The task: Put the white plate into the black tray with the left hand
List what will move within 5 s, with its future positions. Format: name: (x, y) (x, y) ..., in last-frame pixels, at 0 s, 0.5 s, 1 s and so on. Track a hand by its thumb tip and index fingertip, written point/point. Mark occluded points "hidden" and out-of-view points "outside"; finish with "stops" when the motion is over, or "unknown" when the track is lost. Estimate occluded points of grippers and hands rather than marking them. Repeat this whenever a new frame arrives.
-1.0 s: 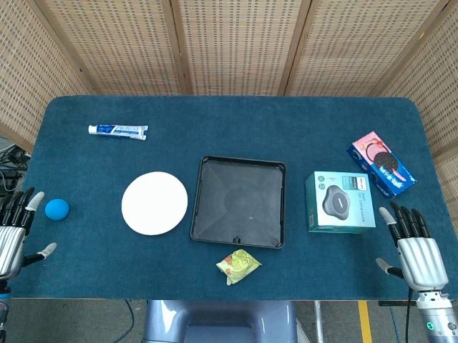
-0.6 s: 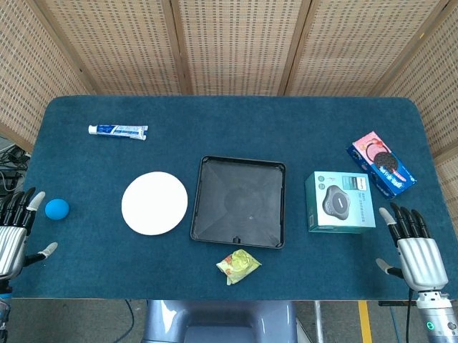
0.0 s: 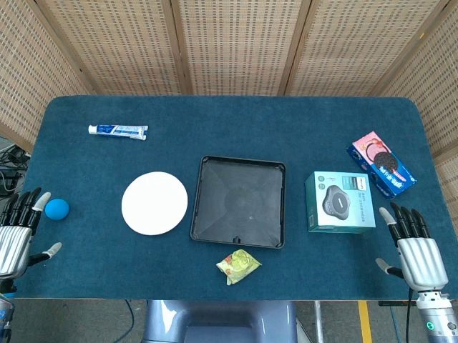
white round plate: (155, 203) (155, 203) (155, 203) (155, 203) (155, 203) (155, 203) (155, 203) (159, 199) (162, 192) (175, 179) (199, 180)
left robot hand: (60, 244)/(49, 194) (86, 246)/(88, 209) (112, 234)/(113, 212) (124, 230)/(126, 215) (128, 235)/(131, 219) (133, 232)/(137, 217) (136, 230)/(140, 215) (138, 225)/(142, 211) (140, 218)/(143, 204) (148, 205)/(150, 192) (173, 201)/(177, 189)
right robot hand: (378, 260)/(381, 209) (377, 260)/(381, 209) (379, 259)/(384, 208) (380, 259)/(387, 207) (381, 258)/(388, 207) (382, 257)/(389, 207) (383, 257)/(390, 206) (381, 257)/(389, 206) (382, 257)/(390, 206) (384, 256)/(393, 205) (391, 254)/(403, 203)

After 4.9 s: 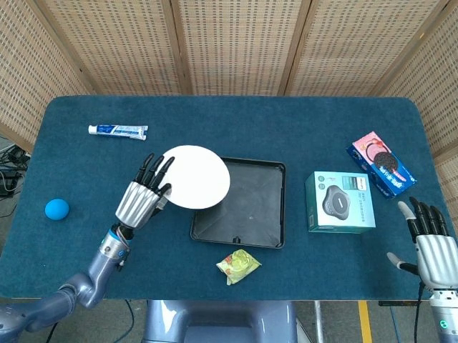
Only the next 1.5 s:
white round plate: (192, 177) (225, 190) (244, 199) (242, 201)
left robot hand: (166, 200)/(170, 187) (202, 206)/(207, 195) (220, 212)/(230, 198) (212, 216)/(236, 186)
right robot hand: (389, 254)/(400, 203) (399, 252)/(414, 201) stops

